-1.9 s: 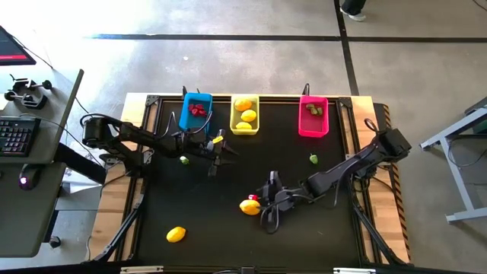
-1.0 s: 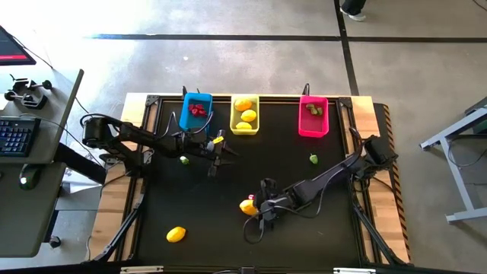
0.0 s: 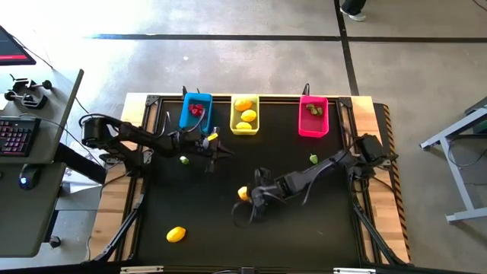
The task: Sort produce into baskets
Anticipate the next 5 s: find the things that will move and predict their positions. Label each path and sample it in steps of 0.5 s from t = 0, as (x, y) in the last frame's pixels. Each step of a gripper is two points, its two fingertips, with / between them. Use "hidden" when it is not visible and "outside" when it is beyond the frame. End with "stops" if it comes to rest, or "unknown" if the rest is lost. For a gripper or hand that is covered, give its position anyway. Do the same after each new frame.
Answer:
yellow lemon: (247, 193) (244, 142) (242, 112) (240, 115) hidden hidden (238, 116) stops
left gripper: (234, 153)/(232, 157) (225, 145)/(224, 148) (219, 140)/(219, 142) (220, 139)/(219, 141) (220, 139)/(219, 141) (220, 139)/(219, 142) (220, 140)/(219, 143) (220, 142)/(219, 144) (220, 143)/(219, 145) (220, 144)/(219, 146) (219, 148)/(219, 150)
right gripper: (246, 186)/(249, 201) (245, 136)/(244, 150) (243, 105)/(239, 119) (242, 108)/(237, 122) (241, 108)/(236, 122) (240, 109)/(235, 124) (241, 119)/(236, 134) (260, 149)/(256, 163) (294, 155)/(294, 170) (311, 152)/(310, 166) (313, 155)/(312, 162)

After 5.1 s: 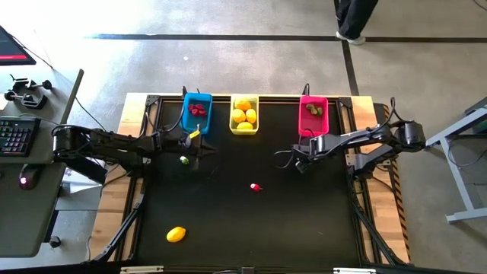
small green pepper: hidden (292, 148) hidden hidden hidden hidden (304, 119) stops
red radish: (256, 187) (256, 187) (256, 187) (256, 187) (256, 187) (256, 187) (256, 187) (256, 187) (255, 184) (249, 178) (241, 172)
left gripper: (219, 149)/(218, 151) (219, 158)/(218, 161) (218, 158)/(218, 161) (218, 158)/(218, 161) (218, 158)/(218, 161) (218, 158)/(218, 161) (219, 158)/(218, 160) (219, 157)/(218, 159) (219, 156)/(218, 158) (220, 158)/(219, 160) (224, 161)/(223, 165)
right gripper: (313, 155)/(312, 161) (294, 145)/(291, 151) (306, 115)/(304, 121) (307, 113)/(303, 122) (302, 115)/(297, 126) (285, 142)/(282, 153) (274, 165)/(273, 177) (263, 176)/(262, 188) (257, 181)/(256, 188) (252, 177)/(251, 181) (244, 172)/(244, 175)

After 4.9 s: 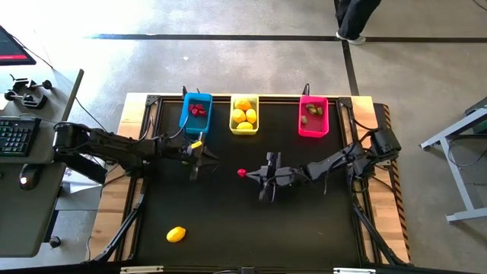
red radish: (242, 173) (237, 171) (236, 172) (236, 171) (234, 155) (200, 116) hidden hidden hidden (192, 120) (192, 120)
left gripper: (221, 160)/(221, 163) (233, 164)/(231, 172) (235, 167)/(234, 173) (237, 168)/(236, 172) (236, 154)/(235, 157) (202, 115)/(201, 120) (197, 113)/(196, 119) (198, 113)/(195, 121) (197, 123)/(193, 132) (193, 143)/(189, 153) (189, 153)/(184, 164)
right gripper: (245, 173)/(245, 176) (240, 171)/(240, 174) (240, 171)/(240, 174) (241, 169)/(240, 173) (247, 164)/(246, 174) (248, 164)/(245, 174) stops

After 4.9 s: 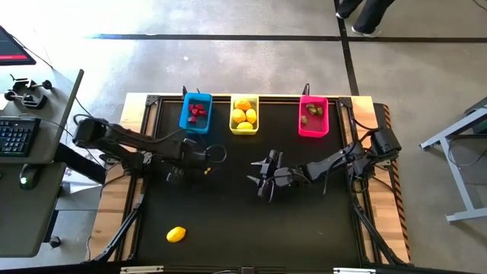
small green pepper: hidden hidden hidden hidden hidden (241, 163) (242, 162) (247, 158) (261, 147) hidden hidden
left gripper: (189, 153)/(184, 164) (188, 155)/(182, 165) (186, 158)/(183, 163) (208, 158)/(206, 163) (231, 159)/(229, 162) (245, 158)/(244, 162) (246, 158)/(246, 161) (246, 157)/(245, 162) (244, 153)/(241, 162) (245, 151)/(243, 160) (247, 149)/(245, 158)
right gripper: (250, 164)/(247, 176) (251, 164)/(247, 176) (251, 164)/(247, 177) (248, 163)/(245, 176) (246, 161)/(243, 175) (244, 160)/(242, 173) (244, 159)/(242, 169) (248, 156)/(247, 161) (262, 145)/(260, 150) (281, 131)/(279, 136) (302, 116)/(299, 121)

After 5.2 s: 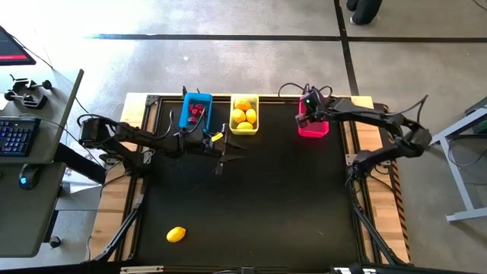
left gripper: (248, 148)/(247, 158) (249, 147)/(247, 156) (243, 145)/(243, 153) (220, 165)/(215, 173) (197, 185)/(188, 192) (184, 213)/(170, 222) (183, 226)/(168, 238) (182, 228)/(169, 240) (181, 227)/(171, 240) (187, 215)/(178, 227) (208, 174)/(201, 187)
right gripper: (310, 110)/(307, 115) (310, 110)/(307, 116) (312, 107)/(306, 118) (301, 119)/(295, 129) (290, 130)/(285, 141) (286, 136)/(281, 147) stops

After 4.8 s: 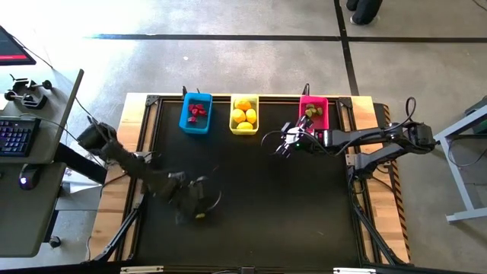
yellow lemon: hidden (223, 147) (233, 129) (243, 112) (245, 109) (245, 109) (246, 108) (246, 107) (246, 107) hidden hidden
left gripper: (196, 196)/(188, 209) (225, 140)/(221, 154) (235, 123)/(231, 136) (245, 105)/(240, 118) (247, 102)/(242, 115) (248, 103)/(242, 115) (248, 102)/(243, 115) (249, 100)/(243, 115) (251, 100)/(245, 114) (260, 102)/(256, 116) (272, 111)/(269, 119)
right gripper: (287, 136)/(282, 147) (287, 136)/(282, 147) (287, 136)/(282, 147) (287, 136)/(282, 147) (287, 136)/(282, 147) (287, 136)/(282, 147) (287, 136)/(282, 147) (287, 136)/(282, 147) (286, 136)/(281, 146) (282, 136)/(279, 144) (277, 137)/(276, 141)

